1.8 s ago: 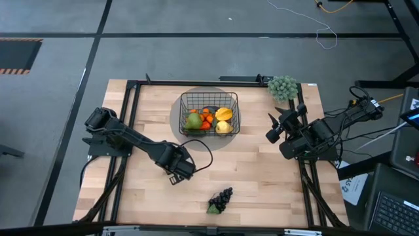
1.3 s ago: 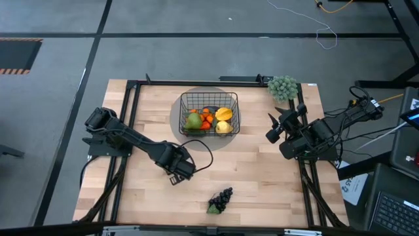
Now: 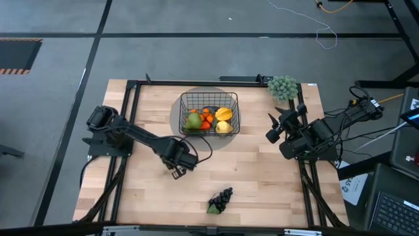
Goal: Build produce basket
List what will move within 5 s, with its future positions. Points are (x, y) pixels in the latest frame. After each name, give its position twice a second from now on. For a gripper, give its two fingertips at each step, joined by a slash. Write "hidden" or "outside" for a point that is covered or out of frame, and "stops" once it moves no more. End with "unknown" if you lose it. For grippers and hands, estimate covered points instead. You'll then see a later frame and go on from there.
robot's left gripper: (171, 160)/(172, 162) (170, 160)/(171, 164) (167, 155)/(169, 159) (164, 154)/(166, 157) (162, 151)/(164, 154) (166, 150)/(168, 154) stops

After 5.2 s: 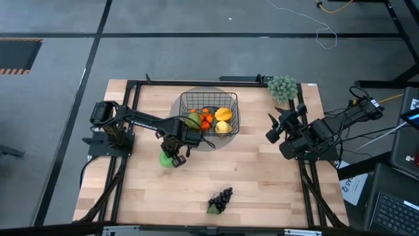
green apple: (168, 159) (173, 165) (180, 180) (173, 197) (163, 211) (168, 221) (181, 224) (184, 222) (180, 219) stops
robot's left gripper: (167, 156)/(167, 156) (174, 157)/(174, 157) (186, 146)/(186, 146) (189, 147)/(189, 147) (205, 144)/(205, 144) (198, 143)/(198, 143) (193, 159)/(193, 159) (188, 166)/(188, 166) (159, 209)/(159, 209) (174, 227)/(174, 228) (181, 222)/(182, 231)
robot's right gripper: (269, 114)/(275, 108) (269, 114)/(275, 108) (269, 114)/(275, 108) (269, 114)/(275, 108) (268, 114)/(275, 108) (267, 119)/(273, 113) (265, 124)/(271, 118) (265, 126)/(270, 120) (264, 130)/(269, 123) (264, 132)/(269, 126) (262, 136)/(267, 129)

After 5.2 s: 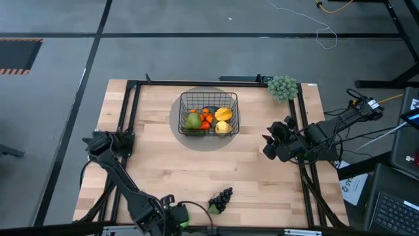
green apple: (181, 218) (181, 218) (181, 218) (181, 218) (181, 218) hidden (183, 211) (189, 186) (217, 119) hidden hidden
robot's left gripper: (182, 220)/(183, 229) (182, 217)/(183, 225) (182, 217)/(183, 225) (182, 218)/(183, 226) (182, 219)/(182, 225) (183, 219)/(183, 221) (182, 211)/(182, 211) (190, 189)/(190, 189) (218, 124)/(218, 124) (212, 92)/(212, 92) (209, 93)/(209, 93)

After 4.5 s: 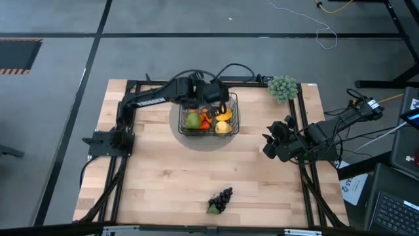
green apple: hidden hidden (210, 106) (208, 109) (209, 126) stops
robot's left gripper: (212, 92)/(212, 92) (209, 93)/(209, 93) (211, 101)/(211, 101) (211, 97)/(211, 99) (211, 101)/(212, 105) (214, 132)/(214, 137) (214, 165)/(211, 169) (209, 170)/(207, 174) (168, 155)/(167, 158) (169, 140)/(169, 140) (173, 136)/(173, 136)

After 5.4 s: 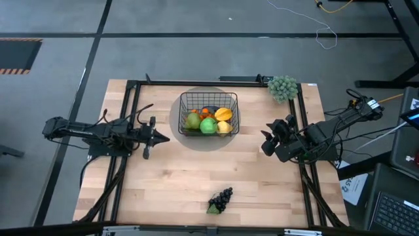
robot's right gripper: (261, 131)/(266, 125) (261, 131)/(266, 125) (261, 131)/(266, 125) (261, 129)/(267, 123) (261, 132)/(266, 126) (261, 132)/(266, 126) (248, 156)/(248, 148) (227, 177)/(224, 169) (225, 196)/(220, 189) (227, 201)/(222, 192) (221, 194)/(219, 191)

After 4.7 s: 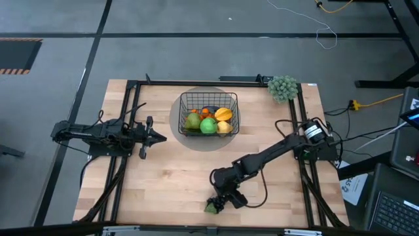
dark grape bunch: (219, 201) (214, 196) (217, 175) (213, 154) (208, 110) (215, 105) (223, 101) (227, 111) stops
robot's right gripper: (225, 200)/(221, 192) (219, 189)/(219, 189) (221, 171)/(221, 171) (218, 153)/(218, 153) (215, 111)/(215, 111) (217, 89)/(217, 89) (218, 86)/(218, 83) (217, 89)/(218, 83) (220, 93)/(222, 87) (237, 111)/(238, 105) (265, 110)/(268, 104)

